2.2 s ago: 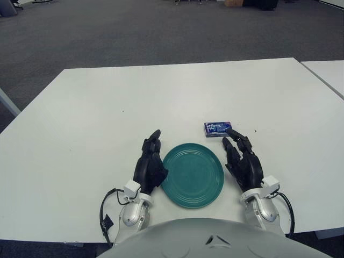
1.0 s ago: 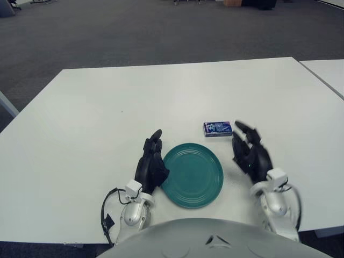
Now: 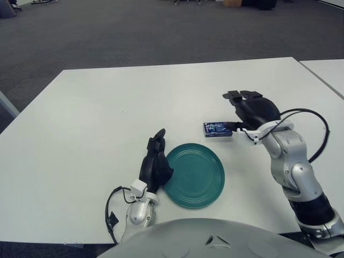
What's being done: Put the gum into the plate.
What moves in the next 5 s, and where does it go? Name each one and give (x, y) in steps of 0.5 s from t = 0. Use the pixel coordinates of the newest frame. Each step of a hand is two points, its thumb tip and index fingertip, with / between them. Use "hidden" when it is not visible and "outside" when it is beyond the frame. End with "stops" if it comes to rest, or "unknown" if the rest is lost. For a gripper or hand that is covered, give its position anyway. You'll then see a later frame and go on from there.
blue gum pack: (218, 129) (217, 129) (217, 129) (217, 129) (217, 129) (217, 129) (218, 128) (207, 128) (208, 128) (212, 124) (209, 106)
right robot hand: (224, 125)/(223, 96) (221, 132)/(217, 104) (217, 139)/(212, 113) (214, 145)/(207, 119) (212, 145)/(205, 120) (210, 143)/(205, 119) (207, 139)/(205, 117) (195, 140)/(196, 118) (197, 139)/(197, 118) (201, 136)/(201, 113) (199, 118)/(198, 95)

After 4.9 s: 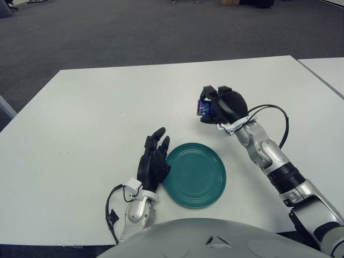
blue gum pack: (212, 109) (205, 106) (202, 125) (199, 149) (200, 163) (202, 176) stops
left robot hand: (170, 167)/(164, 128) (170, 168)/(164, 128) (170, 168)/(164, 129) (170, 168)/(163, 127) (170, 167)/(161, 126) (168, 167)/(157, 126) (165, 166)/(148, 125) (168, 163)/(151, 125) (171, 164)/(157, 125) (171, 166)/(159, 127) (169, 169)/(158, 130)
right robot hand: (201, 120)/(201, 98) (194, 120)/(191, 95) (194, 141)/(187, 116) (195, 167)/(183, 140) (199, 180)/(183, 155) (203, 191)/(184, 166) (197, 188)/(173, 158) (197, 185)/(173, 147) (206, 165)/(188, 134) (221, 135)/(211, 120) (227, 133)/(219, 121)

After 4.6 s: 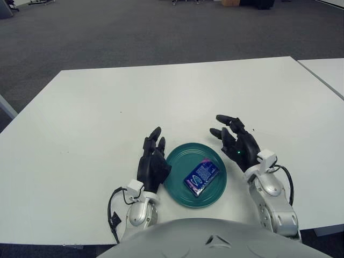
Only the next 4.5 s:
left robot hand: (171, 167)/(160, 127) (169, 170)/(158, 130) (167, 173)/(156, 133) (165, 175)/(154, 134) (163, 176)/(152, 135) (160, 175)/(148, 134) (160, 175)/(146, 134) (160, 175)/(147, 133) (160, 174)/(150, 133) (160, 174)/(153, 134)
right robot hand: (224, 128)/(216, 117) (228, 134)/(220, 122) (233, 140)/(224, 128) (227, 148)/(222, 128) (222, 161)/(221, 127) (221, 166)/(223, 126) (221, 167)/(225, 125) (224, 165)/(230, 124) stops

